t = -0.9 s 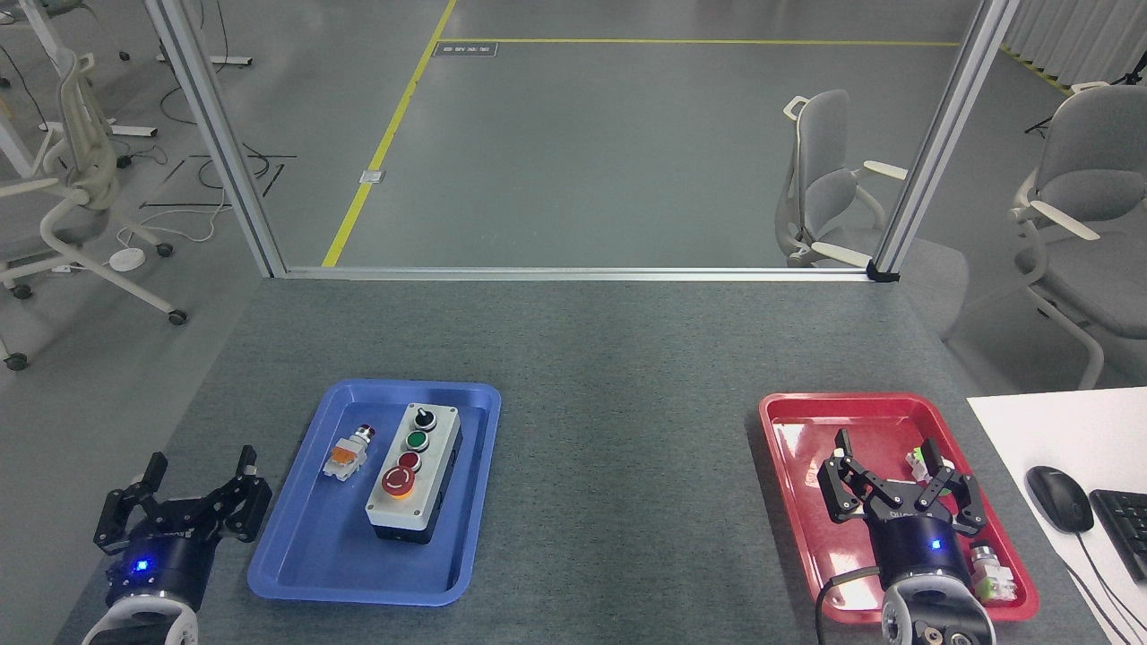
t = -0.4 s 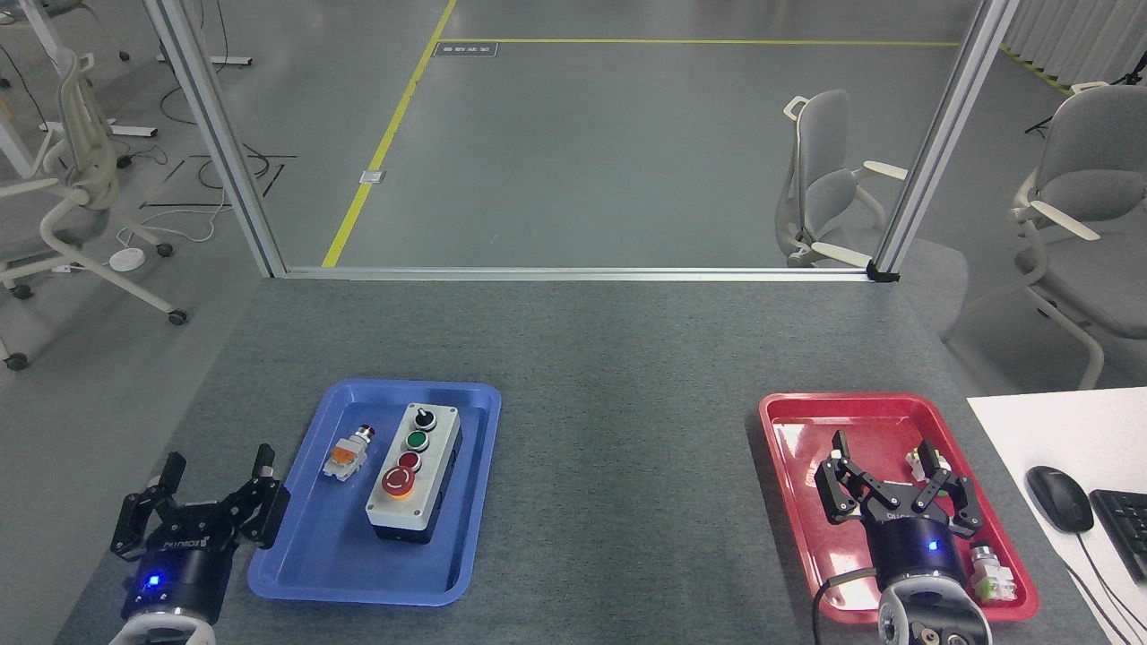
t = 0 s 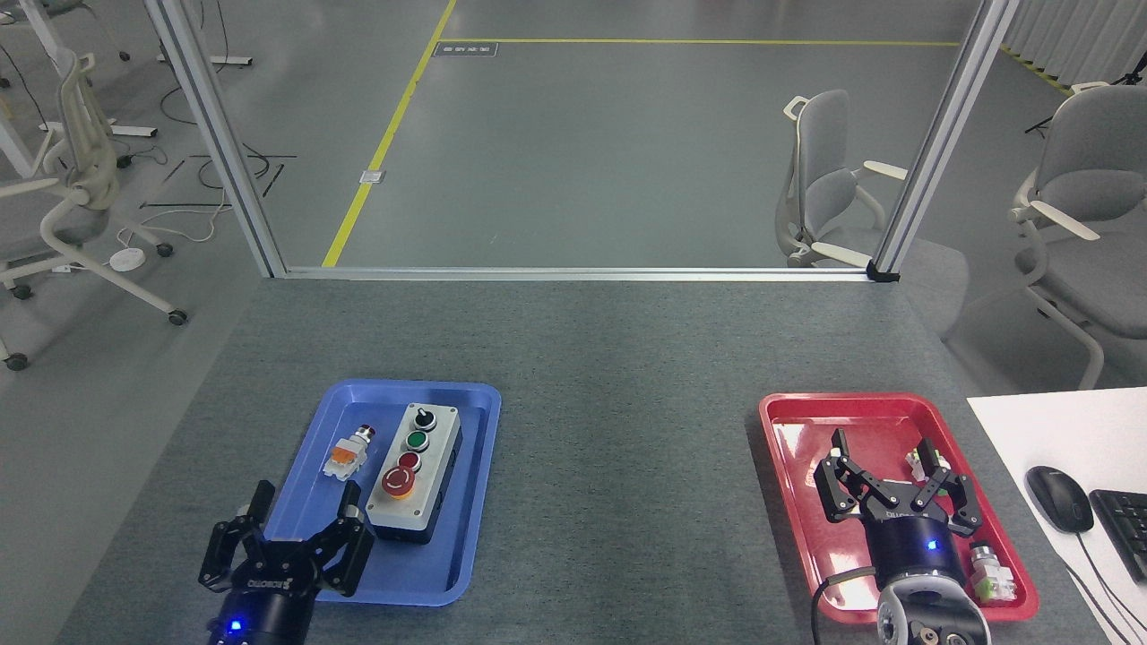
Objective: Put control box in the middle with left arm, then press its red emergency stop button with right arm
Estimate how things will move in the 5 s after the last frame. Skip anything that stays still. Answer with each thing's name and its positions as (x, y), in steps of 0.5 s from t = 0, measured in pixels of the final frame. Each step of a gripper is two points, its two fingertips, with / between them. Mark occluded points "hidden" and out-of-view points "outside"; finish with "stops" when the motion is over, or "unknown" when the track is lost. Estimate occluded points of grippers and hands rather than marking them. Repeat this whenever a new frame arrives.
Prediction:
grey control box with buttons: (414, 473) (414, 473) (414, 473) (414, 473) (415, 472) (429, 463) (433, 409) (522, 400) (620, 438) (664, 472) (674, 493)
robot's left gripper: (256, 481)/(334, 478) (355, 496)/(428, 499) (349, 494)/(420, 497) (351, 500)/(421, 503) (373, 494)/(440, 498) (417, 470)/(425, 471) (422, 431)/(422, 431) (514, 396)/(514, 396) (616, 458)/(616, 458) (662, 485)/(662, 485) (663, 507)/(663, 507)
robot's right gripper: (916, 438)/(838, 432) (921, 437)/(842, 431) (924, 440)/(845, 432) (930, 439)/(851, 430) (934, 440)/(855, 431) (932, 440)/(853, 431) (927, 440)/(849, 432) (923, 439)/(845, 432) (922, 438)/(844, 431) (943, 437)/(867, 426) (947, 446)/(870, 435)

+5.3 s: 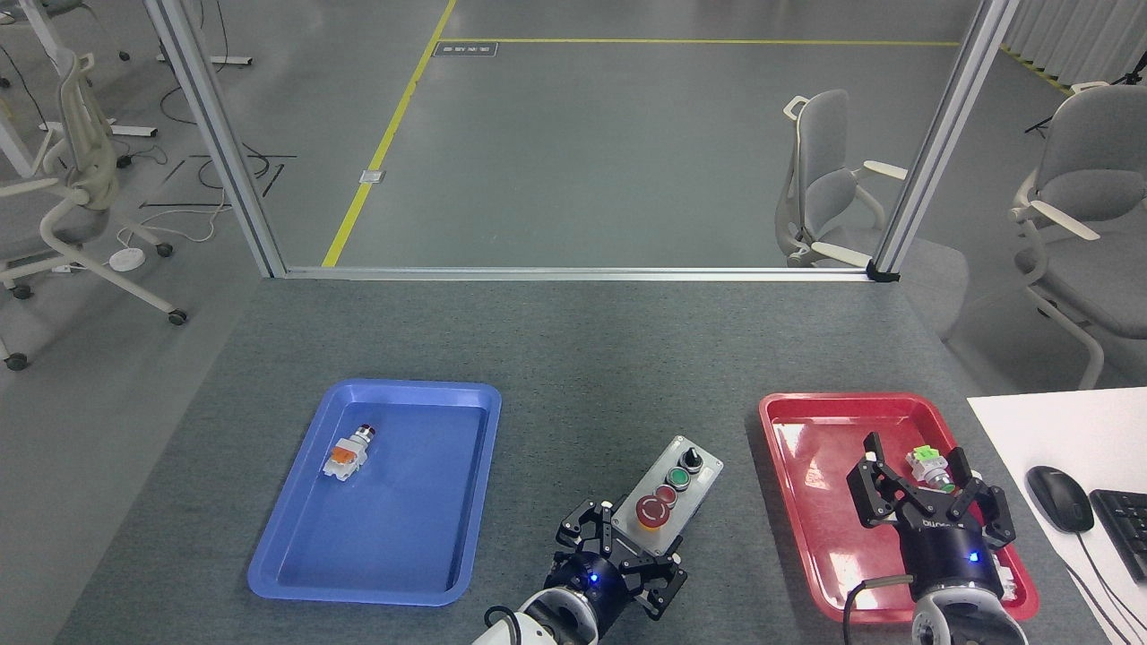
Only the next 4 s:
grey control box with buttons: (667, 498) (656, 484) (652, 478) (645, 487) (624, 489) stops
robot's left gripper: (656, 510)/(656, 510) (634, 486)/(661, 502) (615, 478)/(665, 508) (604, 479)/(664, 514) (480, 492)/(542, 525) (283, 424)/(358, 432) (216, 386)/(289, 376) stops
robot's right gripper: (947, 447)/(870, 435) (942, 436)/(866, 422) (939, 446)/(863, 432) (925, 451)/(849, 437) (862, 438)/(791, 435) (700, 449)/(700, 449) (615, 447)/(615, 447) (591, 489)/(591, 489) (599, 444)/(599, 444)

